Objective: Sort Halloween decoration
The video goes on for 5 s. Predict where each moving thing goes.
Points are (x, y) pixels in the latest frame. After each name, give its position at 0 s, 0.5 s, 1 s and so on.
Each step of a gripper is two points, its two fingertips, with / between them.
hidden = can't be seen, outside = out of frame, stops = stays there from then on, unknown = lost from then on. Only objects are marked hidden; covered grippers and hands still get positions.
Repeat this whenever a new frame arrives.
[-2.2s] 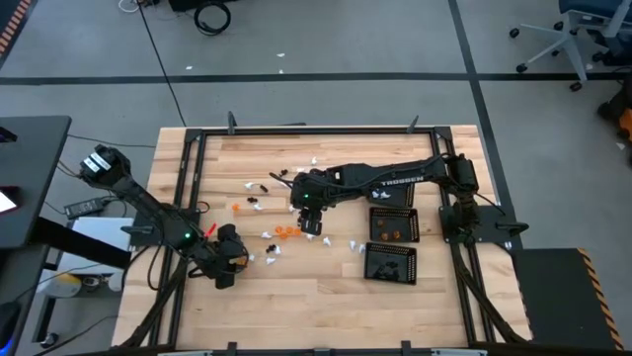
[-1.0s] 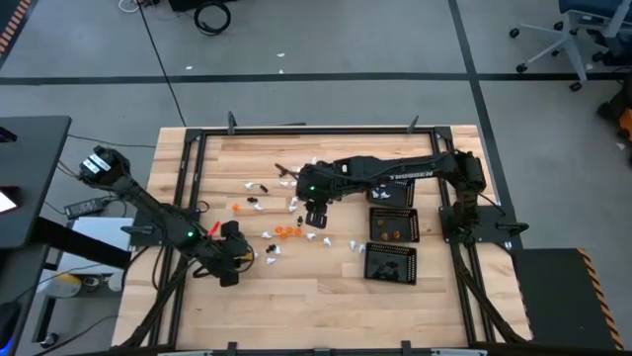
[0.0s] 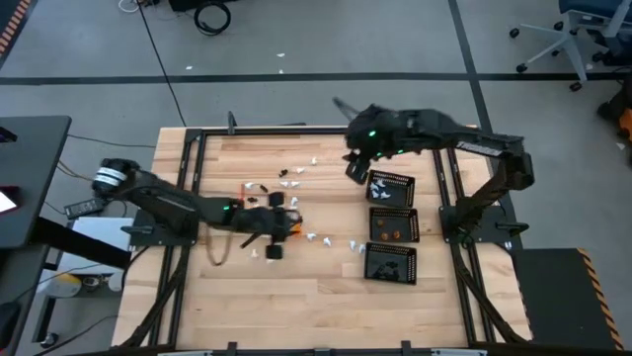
orange pumpkin decoration: (295, 227) (354, 223) hidden hidden (407, 230) stops
robot's left gripper: (301, 222)/(301, 230) (359, 219)/(358, 227) (392, 218)/(392, 226) (388, 213)/(388, 225) (342, 213)/(341, 221) (293, 218)/(294, 228) (292, 224)/(293, 238) (290, 229)/(290, 238) (293, 229)/(293, 236) (303, 227)/(303, 234) (334, 219)/(335, 226)
robot's right gripper: (343, 158)/(348, 148) (368, 142)/(373, 134) (384, 143)/(389, 134) (389, 138)/(395, 130) (389, 133)/(395, 125) (378, 135)/(384, 126) (367, 143)/(373, 134) stops

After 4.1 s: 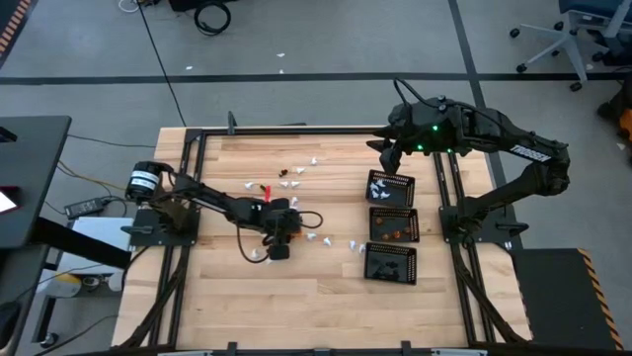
robot's left gripper: (294, 229)/(294, 236) (307, 226)/(307, 233) (346, 217)/(346, 224) (389, 217)/(390, 225) (394, 220)/(394, 230) (391, 216)/(392, 229) (352, 216)/(352, 225) (289, 203)/(291, 210) (267, 181)/(269, 192) (269, 176)/(268, 187) (270, 181)/(265, 191)
robot's right gripper: (367, 144)/(372, 134) (367, 143)/(372, 134) (367, 143)/(372, 133) (366, 142)/(372, 133) (366, 142)/(371, 133) (366, 142)/(372, 132) (360, 134)/(366, 125) (358, 129)/(364, 121) (341, 147)/(347, 138) (333, 144)/(339, 135) (332, 149)/(337, 140)

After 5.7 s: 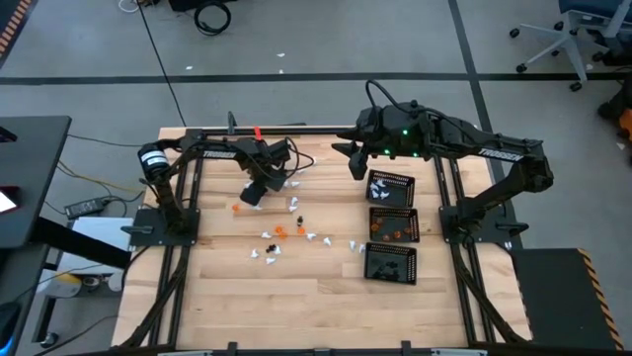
robot's left gripper: (268, 184)/(263, 193) (264, 189)/(264, 189) (282, 191)/(281, 192) (340, 233)/(339, 234) (383, 271)/(382, 272) (385, 261)/(385, 264) (384, 259)/(382, 267) (356, 240)/(353, 248) (333, 234)/(330, 244) (330, 237)/(325, 247) (327, 240)/(325, 245)
robot's right gripper: (332, 145)/(337, 135) (333, 142)/(338, 132) (339, 135)/(344, 126) (379, 105)/(385, 97) (394, 100)/(400, 93) (392, 103)/(397, 95) stops

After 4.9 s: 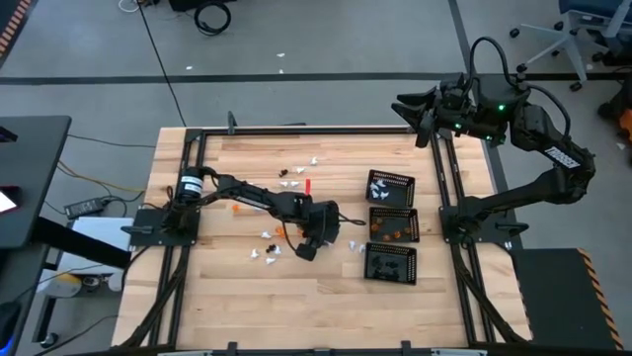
white ghost decoration: (327, 241) (328, 241) (330, 238) hidden hidden (381, 187) stops
robot's left gripper: (328, 240)/(325, 246) (327, 242)/(326, 244) (331, 238)/(330, 240) (338, 220)/(338, 222) (378, 186)/(378, 188) (381, 189)/(382, 191) (380, 190)/(381, 198) (379, 184)/(379, 193) (341, 187)/(340, 194) (298, 187)/(298, 194) (267, 199)/(269, 205)
robot's right gripper: (391, 106)/(397, 98) (391, 106)/(397, 99) (391, 107)/(396, 99) (391, 107)/(396, 99) (391, 107)/(397, 99) (392, 105)/(398, 97) (392, 106)/(398, 98) (392, 104)/(398, 96) (360, 113)/(366, 105) (317, 146)/(322, 140) (306, 199)/(308, 191)

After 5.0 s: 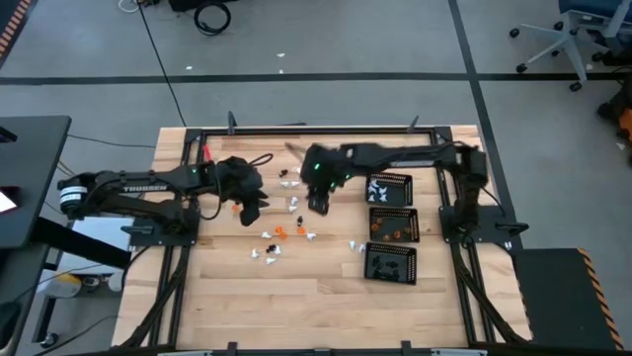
robot's right gripper: (306, 199)/(308, 191) (305, 233)/(303, 220) (299, 241)/(295, 229) (304, 236)/(300, 226) (311, 231)/(308, 222) (311, 230)/(309, 224) (310, 229)/(309, 223) (317, 224)/(316, 218) (356, 227)/(355, 221) (382, 234)/(382, 228) (389, 233)/(390, 223)

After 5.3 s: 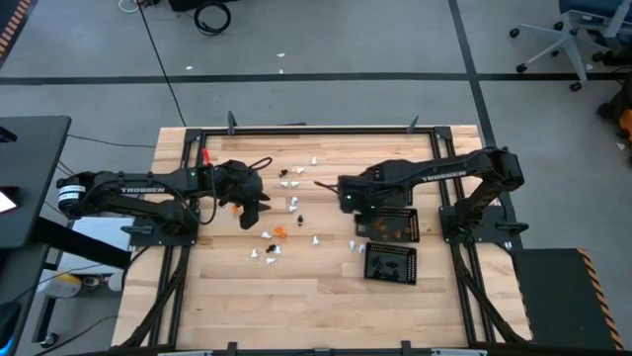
orange pumpkin decoration: (278, 229) (278, 229) (279, 230) (279, 230) (279, 230) (279, 230) (287, 229) (317, 227) (354, 224) hidden hidden
robot's left gripper: (270, 201)/(271, 209) (267, 225)/(265, 233) (278, 223)/(277, 234) (280, 225)/(279, 236) (279, 231)/(278, 235) (279, 232)/(278, 235) (288, 232)/(287, 234) (315, 226)/(315, 228) (367, 224)/(367, 227) (382, 223)/(382, 226) (382, 220)/(383, 228)
robot's right gripper: (357, 222)/(357, 211) (326, 209)/(329, 199) (326, 209)/(329, 199) (325, 211)/(329, 201) (325, 211)/(329, 201) (325, 211)/(330, 201) (335, 193)/(340, 182) (348, 167)/(354, 156) (375, 160)/(382, 150) (382, 161)/(389, 149) (382, 161)/(389, 150)

